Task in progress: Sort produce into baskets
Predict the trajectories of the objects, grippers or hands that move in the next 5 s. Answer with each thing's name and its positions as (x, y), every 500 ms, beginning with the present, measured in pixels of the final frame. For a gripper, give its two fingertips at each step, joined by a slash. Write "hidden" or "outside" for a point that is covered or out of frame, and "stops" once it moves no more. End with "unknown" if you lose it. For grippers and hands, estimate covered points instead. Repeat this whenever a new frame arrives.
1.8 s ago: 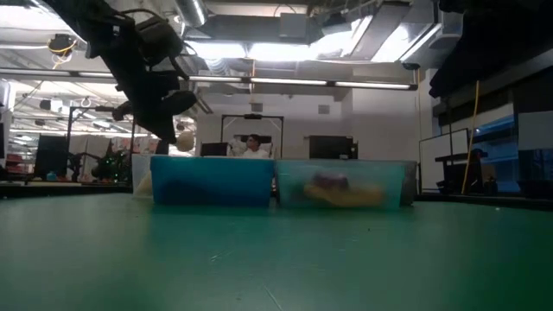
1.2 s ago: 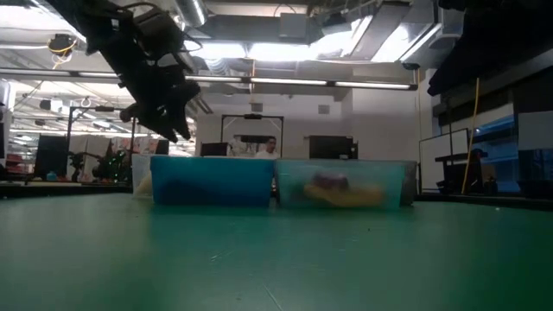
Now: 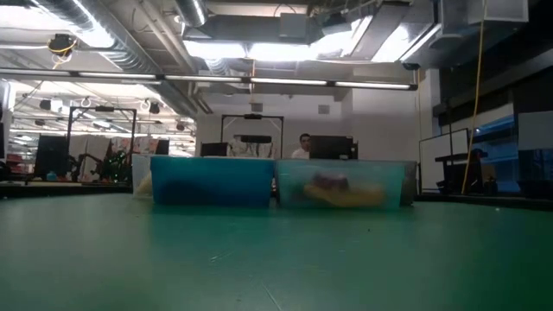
robot's left gripper: outside outside (138, 16)/outside outside outside (86, 17)/outside (105, 39)/(75, 19) (107, 35)/(74, 14) (132, 61)/(111, 46) stops
robot's right gripper: outside outside (475, 9)/(457, 38) (467, 18)/(452, 47) outside/(457, 27) (468, 53)/(452, 71) (471, 58)/(453, 73) (525, 35)/(482, 55) (460, 85)/(440, 99) (437, 95)/(426, 107) (451, 82)/(433, 96)

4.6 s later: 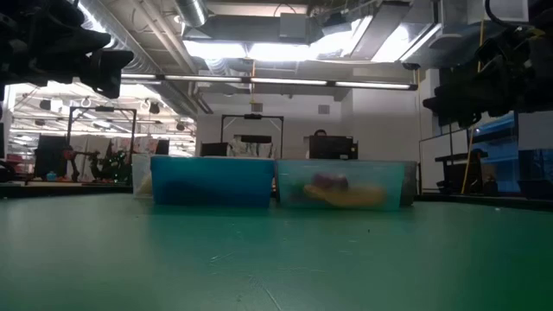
robot's right gripper: (437, 93)/(426, 105) (460, 76)/(438, 93) (452, 80)/(434, 95) stops

